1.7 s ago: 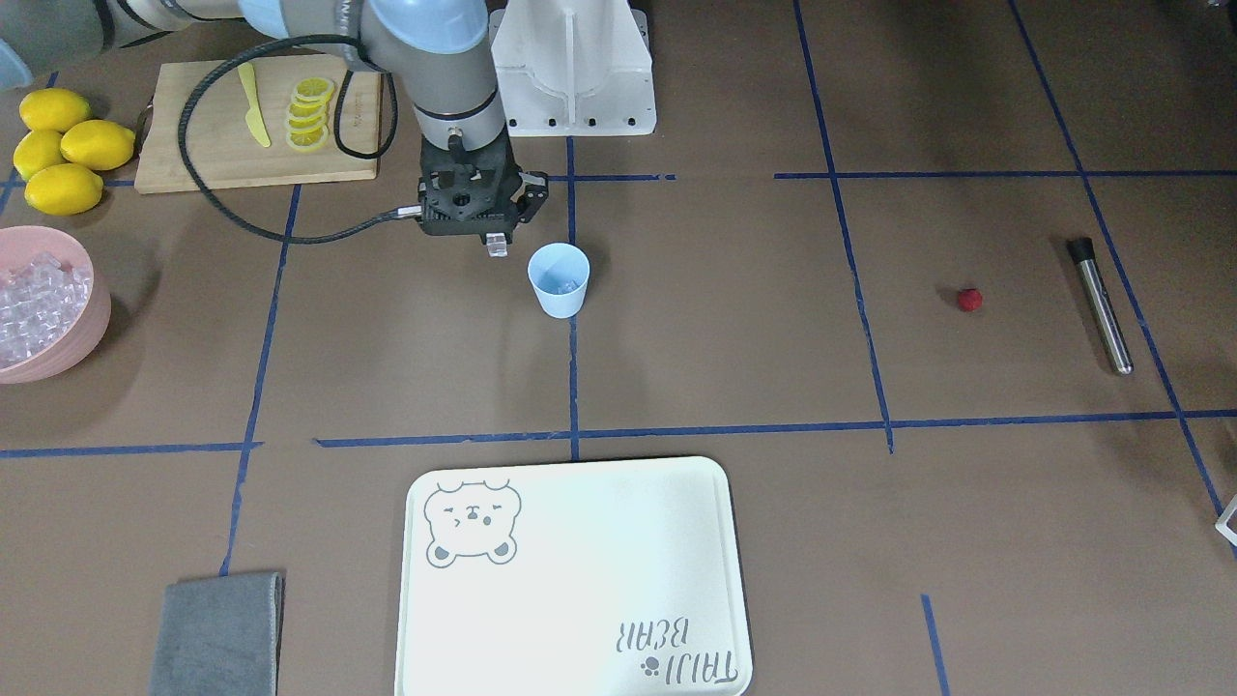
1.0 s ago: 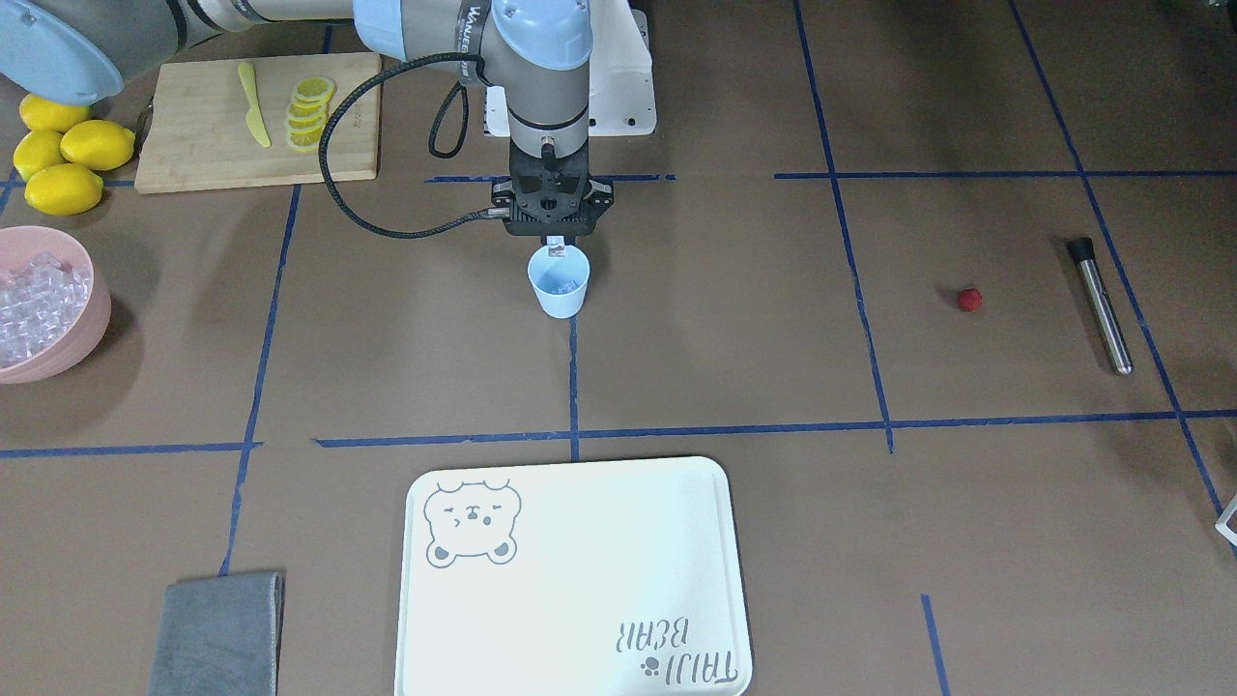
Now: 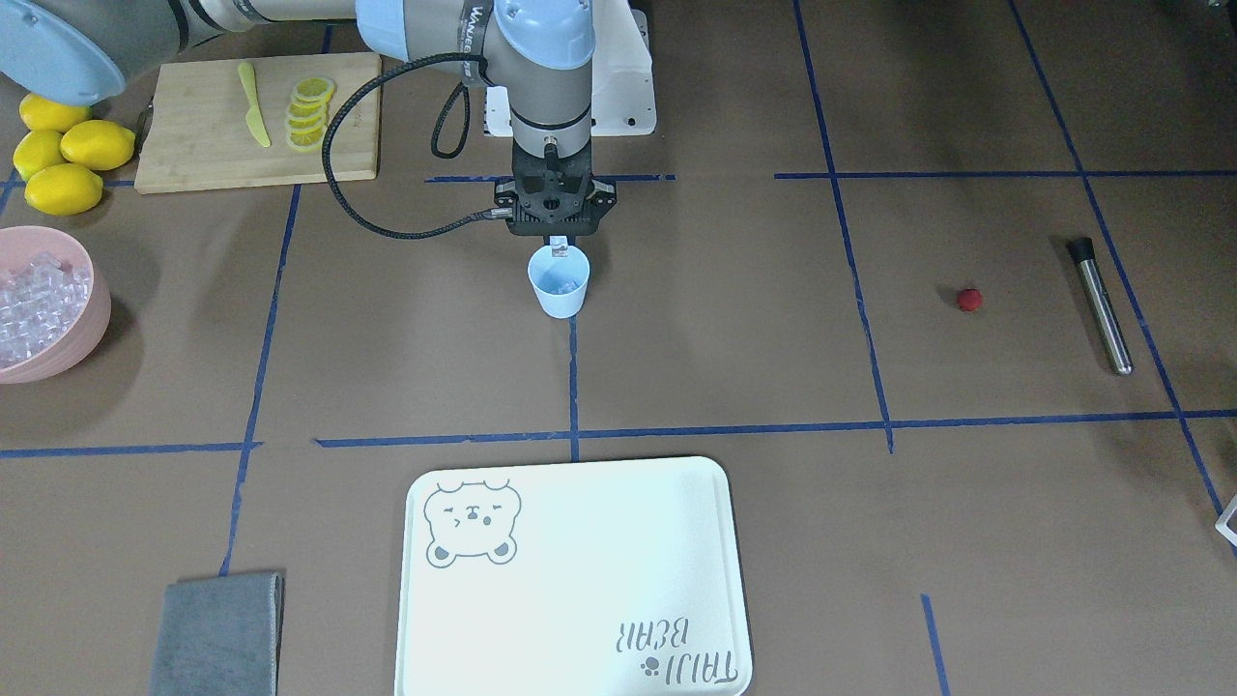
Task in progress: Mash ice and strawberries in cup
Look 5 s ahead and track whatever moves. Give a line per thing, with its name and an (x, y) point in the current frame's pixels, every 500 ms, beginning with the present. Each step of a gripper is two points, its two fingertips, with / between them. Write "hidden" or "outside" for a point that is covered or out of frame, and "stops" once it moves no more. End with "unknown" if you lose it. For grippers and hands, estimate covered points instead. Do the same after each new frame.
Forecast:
clear ice cube: (559, 246) (557, 267) (557, 282) stops
robot's left gripper: outside outside outside outside/(1168, 243) (1123, 265)/(1057, 265) (1028, 283)/(966, 288) (994, 299)/(936, 304) (996, 299)/(938, 305) (998, 298)/(942, 305) (994, 300)/(943, 307) (988, 303)/(945, 309)
robot's right gripper: (568, 241)/(551, 241) (582, 239)/(536, 240) (591, 233)/(517, 235) (466, 250)/(380, 257) (212, 280)/(113, 300) outside outside stops

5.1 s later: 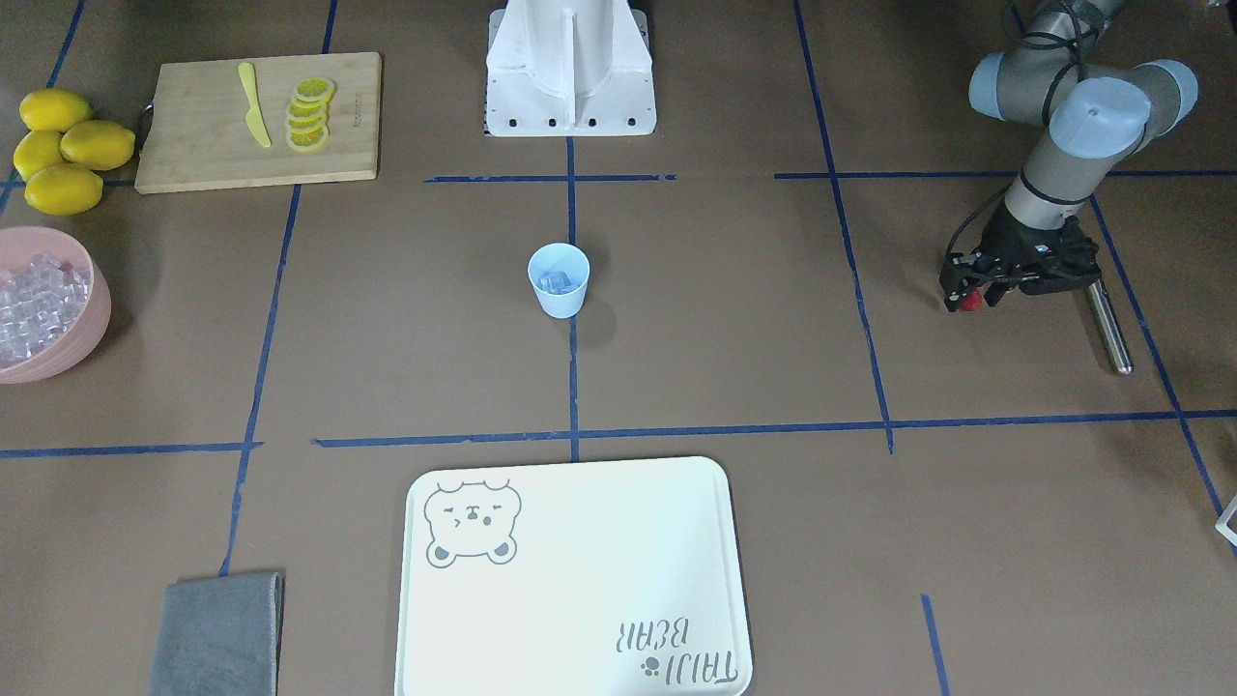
red strawberry: (970, 298) (974, 298) (930, 276) (868, 255) (749, 257) (629, 259) (587, 259) (567, 257) (559, 252) (554, 250) (563, 265)
robot's left gripper: (986, 304)/(946, 309) (979, 305)/(958, 308) (972, 286)/(950, 289) (862, 256)/(839, 261) (715, 234)/(691, 240) (631, 260)/(607, 267) (592, 270)/(568, 276) (573, 256)/(550, 260) (566, 250)/(543, 255) (564, 252)/(536, 257) (574, 257)/(534, 263)

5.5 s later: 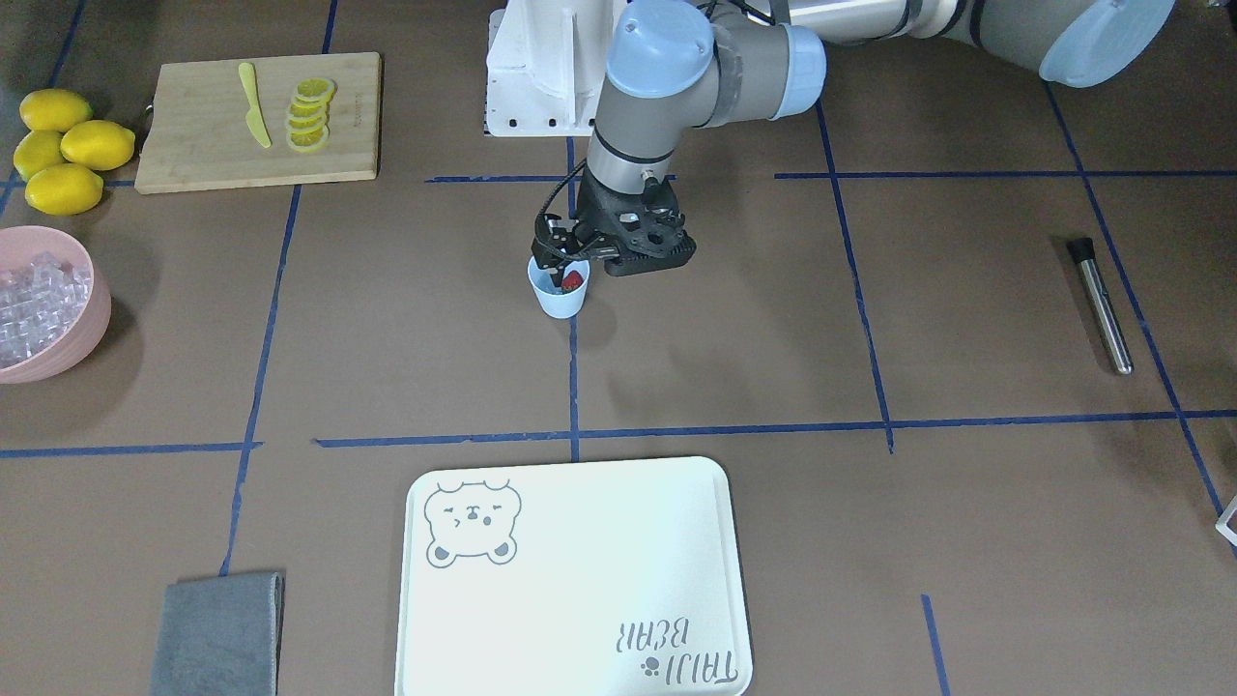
robot's left gripper: (624, 272)/(556, 283) (741, 274)/(670, 283) (879, 263)/(804, 268) (1044, 266)/(965, 264) (1151, 259)/(1073, 254) (1175, 292)/(1104, 288) (1179, 333)/(1116, 335) (1158, 344)/(1097, 350) (1148, 342)/(1087, 349) stops

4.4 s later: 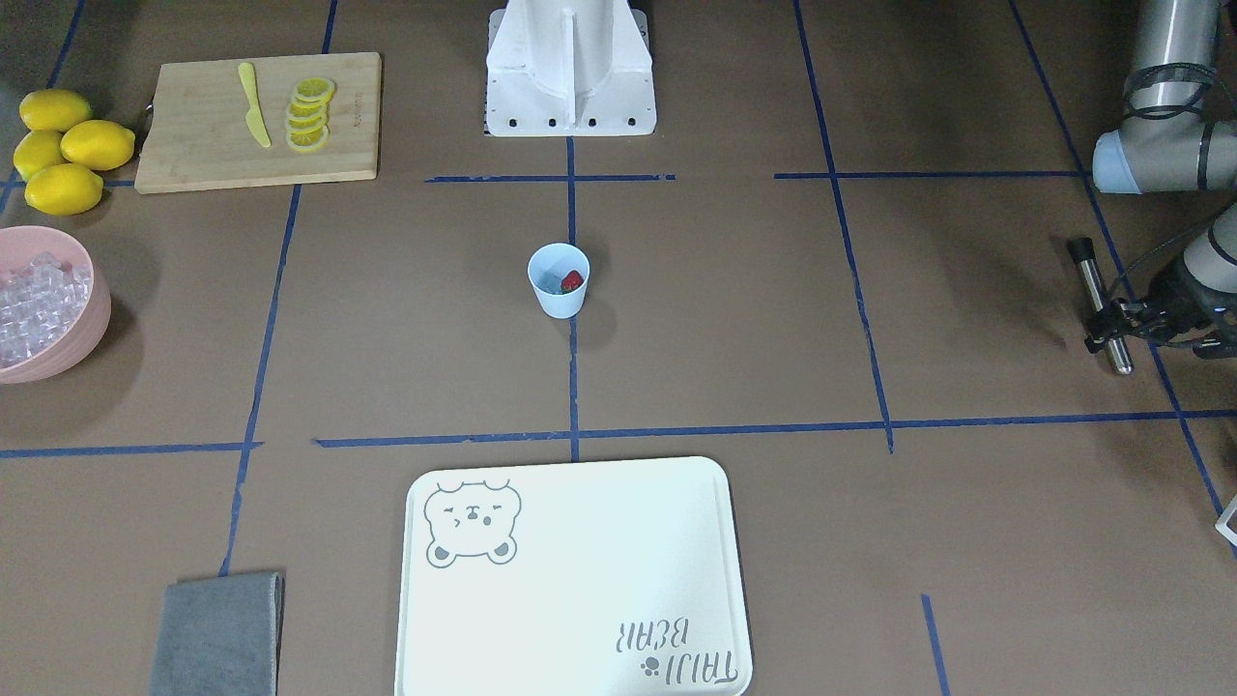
steel muddler with black tip: (1100, 304) (1100, 304) (1100, 304) (1100, 304) (1098, 304) (1096, 304) (1104, 298) (1087, 290) (1032, 282) (978, 274) (840, 251)
robot's left gripper: (1149, 344)/(1088, 350) (1147, 345)/(1087, 351) (1148, 343)/(1088, 349) (1144, 343)/(1084, 349) (1139, 344)/(1082, 349) (1126, 348)/(1088, 351) (1107, 344)/(1088, 344) (1153, 342)/(1129, 337) (1162, 354)/(1130, 347) (1030, 325)/(999, 313) (861, 272)/(833, 250)

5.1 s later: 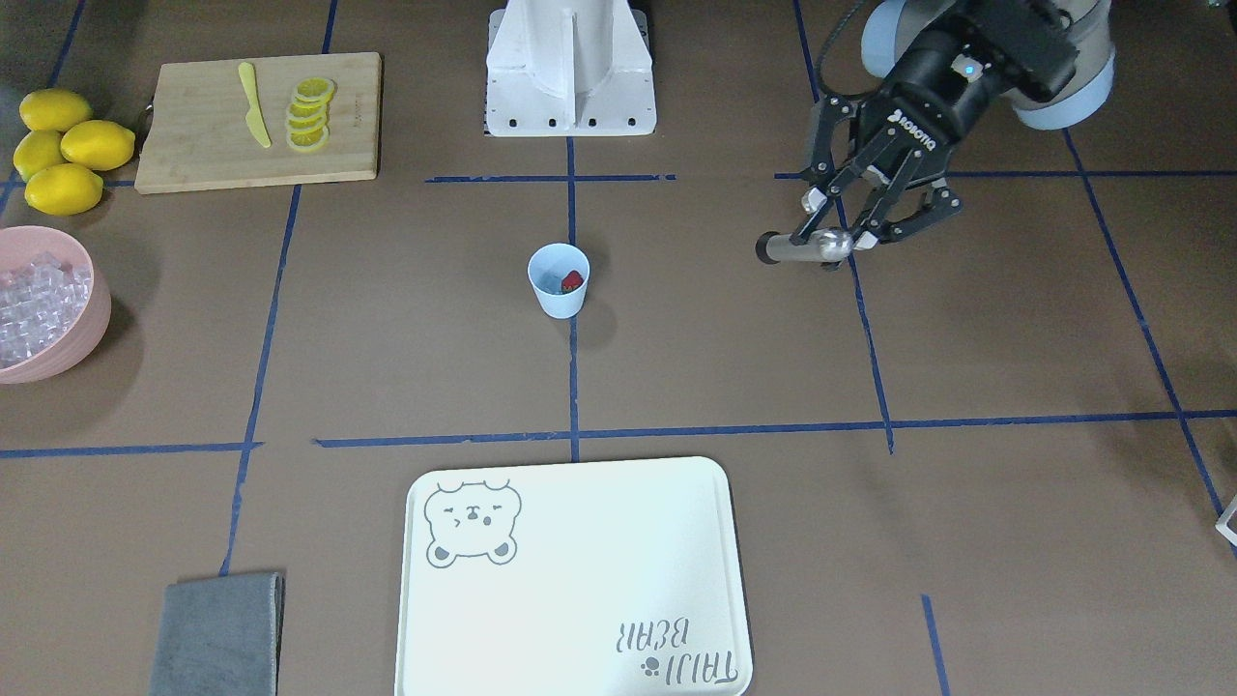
steel muddler with black tip: (804, 246) (723, 242) (641, 238) (590, 238) (578, 241) (566, 245) stops
robot's left gripper: (825, 274)/(798, 251) (772, 286)/(744, 263) (624, 227)/(601, 206) (595, 254)/(573, 234) (572, 245)/(551, 225) (568, 245)/(548, 226) (558, 239)/(539, 220) (562, 249)/(542, 230) stops

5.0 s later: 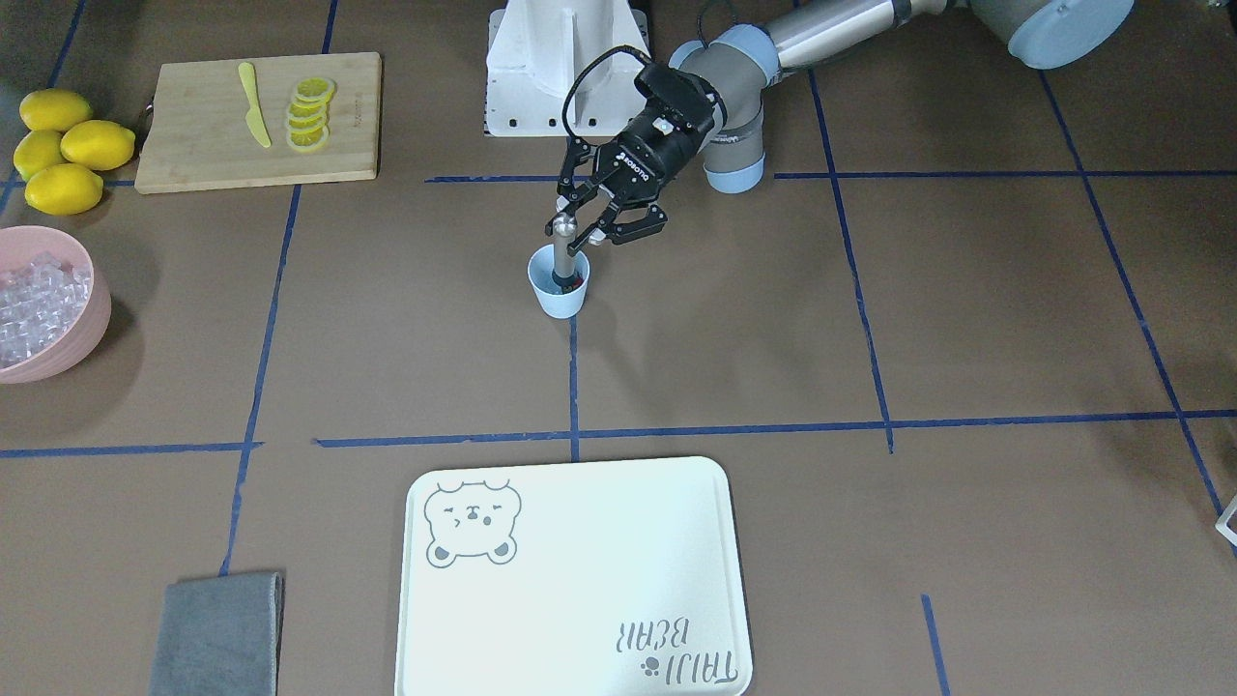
steel muddler with black tip: (564, 253) (558, 226) (624, 231) (741, 247) (906, 274) (1049, 293) (1078, 278) (1108, 263) (1114, 259) (1117, 259) (1116, 270)
robot's left gripper: (564, 254)/(545, 236) (562, 227)/(542, 207) (597, 195)/(575, 171) (760, 297)/(738, 272) (947, 360)/(929, 346) (1094, 344)/(1080, 342) (1155, 320)/(1138, 322) (1136, 308)/(1118, 309) (1126, 309)/(1106, 309) (1134, 305)/(1113, 306) (1134, 321)/(1113, 322)

